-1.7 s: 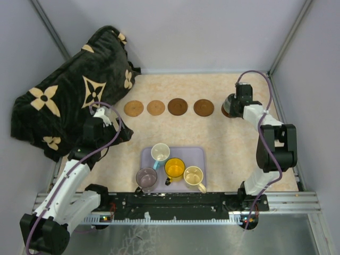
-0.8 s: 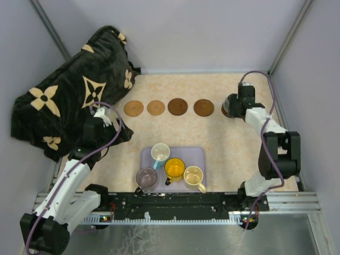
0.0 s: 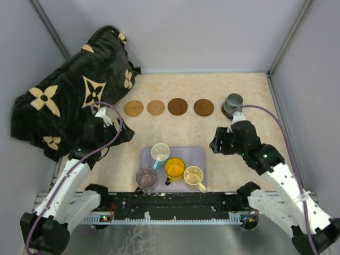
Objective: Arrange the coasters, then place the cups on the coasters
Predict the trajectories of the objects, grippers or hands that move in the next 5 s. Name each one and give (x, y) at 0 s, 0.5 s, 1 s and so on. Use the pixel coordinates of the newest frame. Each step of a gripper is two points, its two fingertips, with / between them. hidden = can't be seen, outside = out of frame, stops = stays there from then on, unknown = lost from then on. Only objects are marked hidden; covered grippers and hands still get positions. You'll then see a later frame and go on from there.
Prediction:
cream mug: (194, 178) (194, 178) (194, 178) (194, 178) (193, 176) (191, 169) (190, 162) (187, 157) stops
robot's left gripper: (118, 136)/(134, 132) (119, 138)/(134, 134) (120, 139)/(135, 135) (123, 140)/(137, 136) stops
robot's right gripper: (211, 144)/(221, 144) (215, 167)/(225, 166) (210, 169)/(219, 168) (198, 172)/(206, 169) (197, 167)/(201, 165) (197, 159)/(198, 159) (197, 154)/(198, 153) (192, 148)/(198, 145) (192, 141)/(199, 138) (193, 157)/(203, 153) (189, 170)/(199, 165)

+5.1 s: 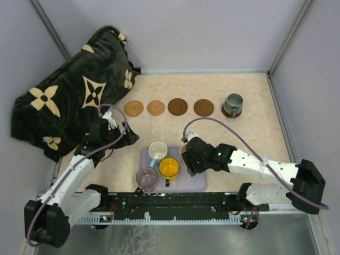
cream mug: (188, 156) (189, 155) (189, 154) (190, 153) (191, 133) (204, 105) (204, 102) stops
robot's right gripper: (189, 171)/(198, 165) (190, 166)/(197, 163) (191, 163)/(193, 163) (195, 159)/(197, 158) (194, 141)/(196, 140) (204, 118)/(206, 118) (206, 110)/(208, 109) (206, 107)/(208, 106) (206, 106)/(208, 106) (206, 108)/(208, 108) (206, 109)/(208, 109)

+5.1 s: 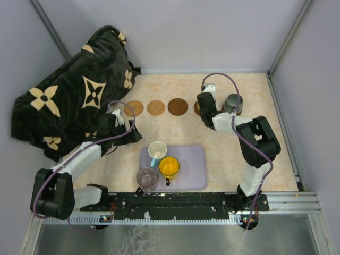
robot's left gripper: (127, 139)/(141, 137) (127, 140)/(142, 137) (127, 140)/(142, 137) (127, 140)/(142, 137) (127, 140)/(142, 137) (127, 140)/(142, 137) (127, 140)/(142, 137) (127, 140)/(142, 137) (127, 140)/(142, 137) (127, 141)/(142, 138) (134, 140)/(149, 140)
robot's right gripper: (206, 109)/(208, 109) (206, 109)/(208, 109) (206, 109)/(208, 109) (203, 107)/(210, 107) (203, 107)/(210, 106) (204, 107)/(210, 106) (202, 109)/(207, 109) (200, 110)/(205, 110) (205, 108)/(212, 108) (201, 113)/(207, 112) (197, 124)/(204, 124)

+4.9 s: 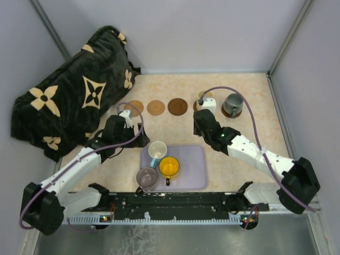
light blue mug with white inside: (157, 151) (157, 151) (157, 151) (158, 151) (158, 151) (159, 150) (164, 135) (172, 113) (178, 98) stops
robot's left gripper: (134, 140)/(149, 140) (131, 137)/(148, 137) (136, 145)/(151, 147) (142, 156)/(158, 161) (142, 157)/(156, 159) (154, 160)/(155, 160) (157, 157)/(158, 157) (169, 122)/(170, 123) (177, 104)/(179, 104) (174, 104)/(175, 104) (177, 106)/(178, 106)
robot's right gripper: (196, 124)/(203, 124) (196, 126)/(208, 126) (197, 127)/(207, 128) (197, 127)/(207, 127) (197, 127)/(208, 127) (197, 128)/(208, 129) (199, 130)/(210, 131) (201, 132)/(212, 133) (205, 135)/(216, 136) stops

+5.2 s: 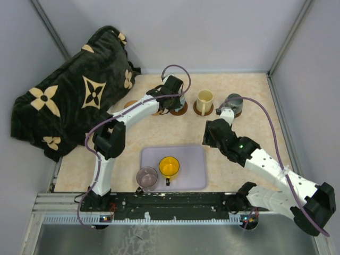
robot's left gripper: (177, 106)/(178, 106) (178, 107)/(179, 107) (177, 108)/(178, 108) (175, 106)/(183, 105) (172, 109)/(184, 107) (167, 108)/(182, 105) (141, 129)/(157, 127) (133, 149)/(148, 148) (134, 161)/(148, 162) (138, 161)/(152, 162) (143, 156)/(157, 158)
robot's right gripper: (205, 136)/(216, 136) (205, 135)/(216, 136) (204, 136)/(215, 137) (204, 136)/(215, 137) (204, 136)/(215, 137) (204, 137)/(215, 139) (192, 148)/(204, 147) (185, 153)/(195, 151) (176, 153)/(184, 151) (173, 160)/(179, 158) (176, 158)/(177, 158)

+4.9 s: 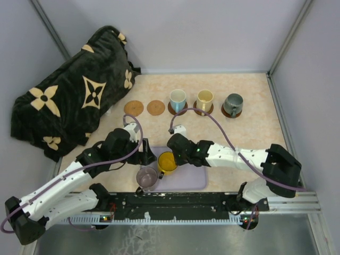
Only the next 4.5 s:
yellow mug with black handle: (167, 163) (169, 158) (169, 157) (170, 157) (170, 157) (171, 156) (169, 147) (157, 124) (147, 107) (151, 102)
robot's left gripper: (142, 156)/(156, 159) (145, 155)/(159, 158) (150, 158)/(162, 163) (157, 164)/(167, 170) (161, 166)/(169, 170) (167, 166)/(167, 166) (163, 160)/(165, 161) (156, 135)/(158, 135) (144, 115)/(146, 114) (151, 109)/(153, 109)
robot's right gripper: (176, 159)/(177, 159) (176, 152)/(179, 151) (177, 145)/(182, 144) (185, 133)/(191, 132) (186, 133)/(192, 132) (186, 135)/(193, 134) (190, 138)/(197, 137) (196, 140)/(202, 140) (204, 137)/(210, 138) (212, 133)/(220, 134)

